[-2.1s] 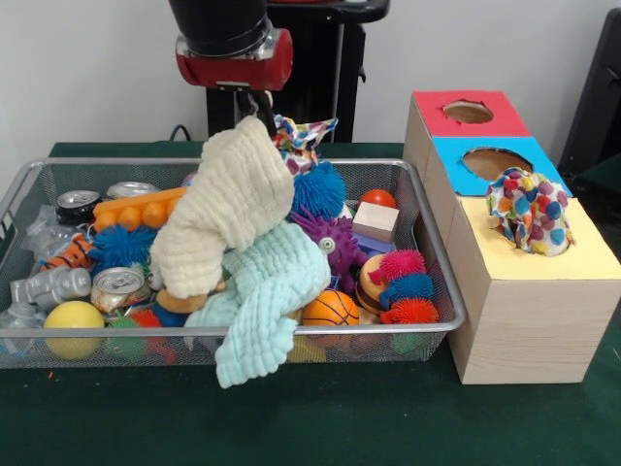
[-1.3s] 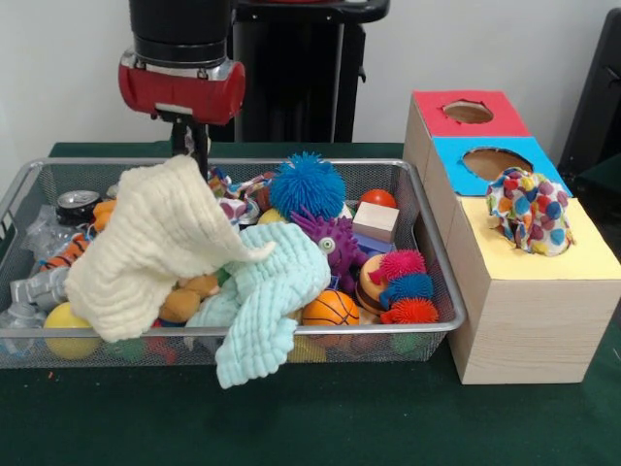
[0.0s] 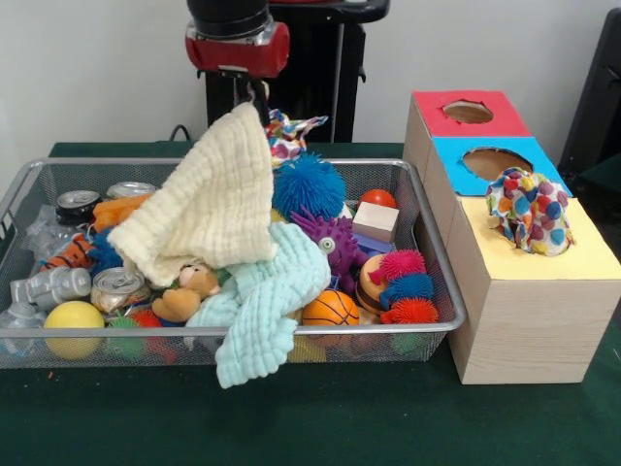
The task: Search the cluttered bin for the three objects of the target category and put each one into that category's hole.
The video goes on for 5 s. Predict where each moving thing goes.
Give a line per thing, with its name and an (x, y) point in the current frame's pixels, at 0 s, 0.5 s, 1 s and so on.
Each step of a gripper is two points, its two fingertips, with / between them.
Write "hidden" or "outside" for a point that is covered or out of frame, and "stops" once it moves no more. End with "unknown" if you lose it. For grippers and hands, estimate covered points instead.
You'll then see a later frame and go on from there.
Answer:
crumpled polka-dot paper: (285, 138) (332, 122) (393, 103) (443, 80) (480, 57) (445, 83) (371, 135) (351, 160) (354, 176) (354, 196) (345, 215)
cream cloth: (206, 199) (246, 188) (294, 171) (340, 156) (382, 142) (371, 162) (332, 181) (321, 193) (321, 203) (318, 217) (313, 240)
gripper: (246, 126)/(246, 126) (300, 109)/(300, 109) (369, 88)/(369, 88) (439, 66)/(439, 66) (462, 40)/(462, 40) (429, 65)/(429, 65) (335, 128)/(335, 128) (324, 149)/(324, 149) (331, 165)/(331, 165) (325, 182)/(325, 182) (325, 192)/(293, 188)

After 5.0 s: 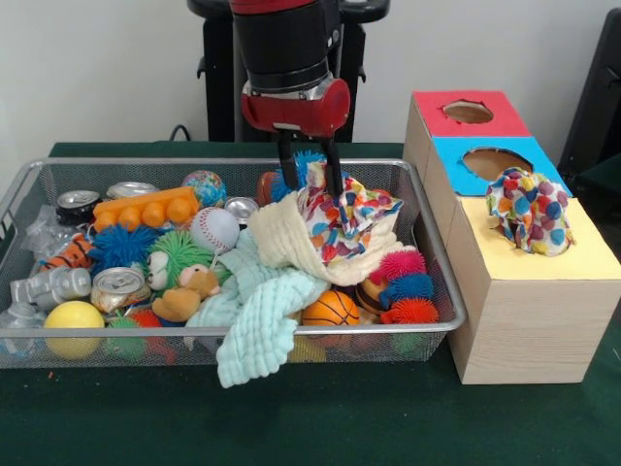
crumpled polka-dot paper: (345, 215) (345, 215) (360, 226) (365, 243) (356, 236) (349, 225) (351, 224) (357, 231) stops
gripper: (325, 192)/(293, 188) (319, 196)/(287, 192) (366, 193)/(330, 190) (397, 188)/(390, 188) (332, 189)/(331, 188) (313, 187)/(277, 179) (320, 174)/(285, 166) (347, 157)/(311, 150) (351, 158)/(315, 151) (343, 174)/(306, 167) (332, 190)/(294, 183)

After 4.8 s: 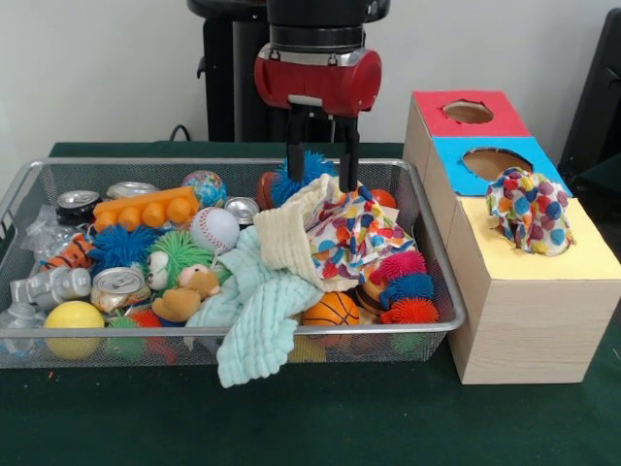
crumpled polka-dot paper: (357, 234) (357, 235) (357, 233) (357, 234) (355, 235) (358, 237) (361, 231) (393, 161) (404, 101) (407, 70) (442, 54)
cream cloth: (315, 237) (315, 237) (315, 237) (315, 238) (314, 241) (318, 241) (319, 237) (342, 206) (328, 239) stops
gripper: (333, 188)/(295, 181) (334, 191)/(296, 184) (356, 197)/(319, 189) (362, 217)/(325, 209) (357, 237)/(323, 228) (345, 245)/(334, 242) (340, 238)/(340, 238) (378, 167)/(378, 167) (405, 84)/(405, 84) (401, 48)/(401, 48) (434, 25)/(434, 25)

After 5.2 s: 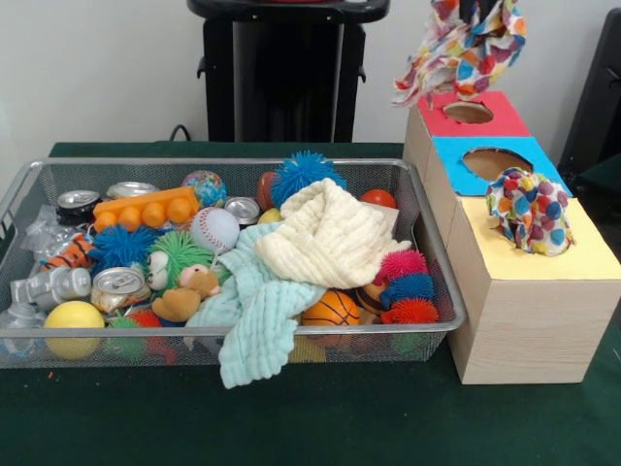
crumpled polka-dot paper: (465, 50) (506, 56) (516, 71) (527, 91) (552, 120) (563, 157) (555, 175) (542, 169) (529, 160) (516, 157) (516, 163)
gripper: (458, 22)/(458, 22) (510, 27)/(510, 27) (519, 41)/(519, 41) (529, 63)/(529, 63) (562, 88)/(562, 88) (581, 127)/(581, 127) (568, 152)/(568, 152) (553, 148)/(553, 148) (535, 136)/(535, 136) (523, 137)/(523, 137) (523, 144)/(523, 144)

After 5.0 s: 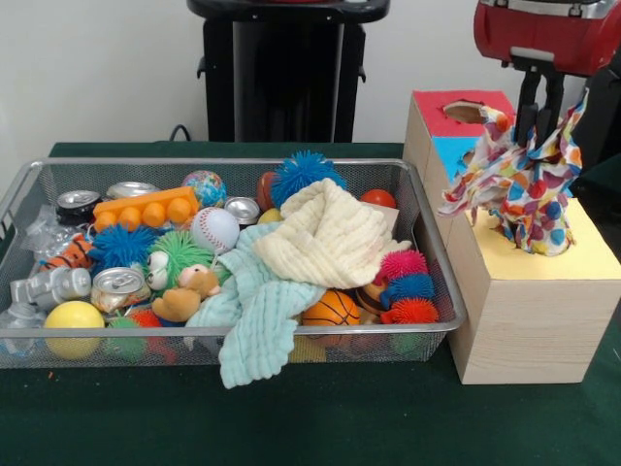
crumpled polka-dot paper: (516, 163) (524, 178) (527, 190) (522, 196) (517, 199) (513, 201) (513, 203) (520, 207) (532, 214) (538, 221) (541, 228)
crumpled polka-dot paper: (530, 212) (530, 212) (530, 214) (530, 216) (530, 217) (530, 219) (530, 221) (531, 224) (532, 229) hidden hidden
gripper: (523, 144)/(523, 144) (531, 159)/(531, 159) (537, 172)/(537, 172) (529, 179)/(529, 179) (520, 181)/(520, 181) (515, 183)/(515, 183) (514, 191)/(514, 191) (518, 202)/(518, 202) (530, 209)/(530, 209) (539, 221)/(539, 221) (545, 246)/(545, 246)

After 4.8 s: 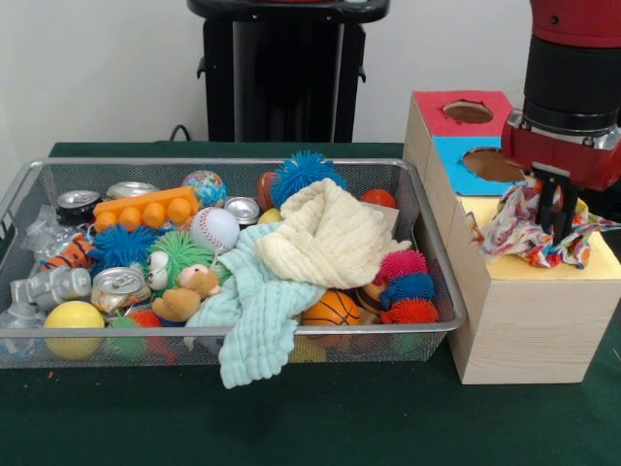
crumpled polka-dot paper: (540, 226) (542, 232) (542, 232) (542, 232) (542, 231) (541, 230) (537, 229) (531, 230) (525, 230) (523, 238) (522, 246)
gripper: (542, 238)/(542, 238) (546, 250)/(546, 250) (546, 252)/(546, 252) (546, 251)/(546, 251) (546, 251)/(546, 251) (542, 248)/(542, 248) (540, 248)/(540, 248) (531, 252)/(531, 252) (522, 259)/(522, 259) (515, 278)/(515, 278) (517, 295)/(517, 295)

